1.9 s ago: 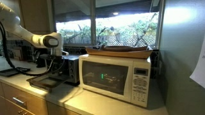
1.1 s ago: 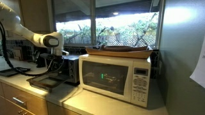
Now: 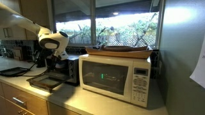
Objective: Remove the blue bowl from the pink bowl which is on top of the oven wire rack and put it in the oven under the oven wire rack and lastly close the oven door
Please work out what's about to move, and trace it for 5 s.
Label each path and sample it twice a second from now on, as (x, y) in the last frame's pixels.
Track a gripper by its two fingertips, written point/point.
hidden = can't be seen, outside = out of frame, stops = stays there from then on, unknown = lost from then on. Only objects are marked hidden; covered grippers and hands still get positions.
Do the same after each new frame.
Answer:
gripper: (51, 72)/(53, 65) (48, 72)/(52, 66) (50, 69)/(55, 62) (50, 67)/(56, 61) (49, 67)/(56, 61) (48, 66)/(55, 60) (45, 69)/(52, 62) (46, 68)/(54, 62) (47, 67)/(55, 62) (49, 66)/(55, 62) (51, 65)/(54, 63)

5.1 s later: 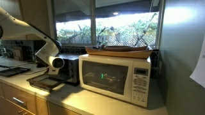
gripper: (52, 65)/(53, 63) (53, 64)/(53, 63) (53, 62)/(53, 62) (50, 63)/(51, 62) (49, 62)/(49, 61) (43, 62)/(44, 62) (36, 63)/(36, 63) (31, 67)/(32, 66) (38, 74)/(39, 74) (47, 76)/(47, 75) (47, 72)/(48, 72)

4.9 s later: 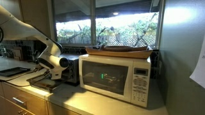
gripper: (47, 73)/(48, 72) (47, 71)/(47, 71) (47, 71)/(47, 71) (47, 71)/(47, 71) (50, 72)/(51, 71) (50, 74)/(53, 68) (47, 73)/(51, 65) (42, 74)/(49, 67) (46, 73)/(52, 69) (40, 78)/(50, 72) (36, 77)/(47, 74)

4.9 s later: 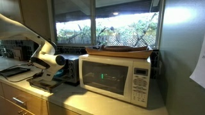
gripper: (36, 78)/(47, 73) (39, 77)/(50, 75) (42, 78)/(53, 76) (44, 76)/(54, 74) (46, 73)/(56, 71) (45, 73)/(56, 71) (43, 76)/(53, 72) (45, 80)/(53, 73) (45, 79)/(53, 72) (51, 82)/(54, 73) (55, 87)/(53, 78)

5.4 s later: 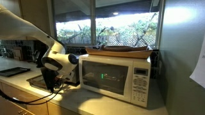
glass toaster oven door: (49, 80) (49, 80) (49, 80) (49, 80) (49, 77) (51, 73) (52, 71) (54, 69) stops
gripper: (53, 87)/(49, 77) (52, 87)/(48, 78) (54, 88)/(50, 78) (51, 90)/(48, 80) (49, 81)/(48, 70) (51, 72)/(50, 62) (53, 67)/(51, 57) (55, 63)/(54, 53) (57, 60)/(55, 50) (58, 63)/(55, 53) (58, 63)/(56, 53)

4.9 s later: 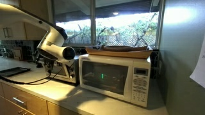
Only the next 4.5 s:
gripper: (57, 63)/(55, 53) (61, 63)/(60, 53) (63, 62)/(62, 53) (64, 62)/(63, 53) (63, 63)/(62, 54) (64, 64)/(62, 54) (61, 66)/(57, 57) (57, 60)/(50, 54) (52, 56)/(45, 51) (51, 55)/(43, 50)

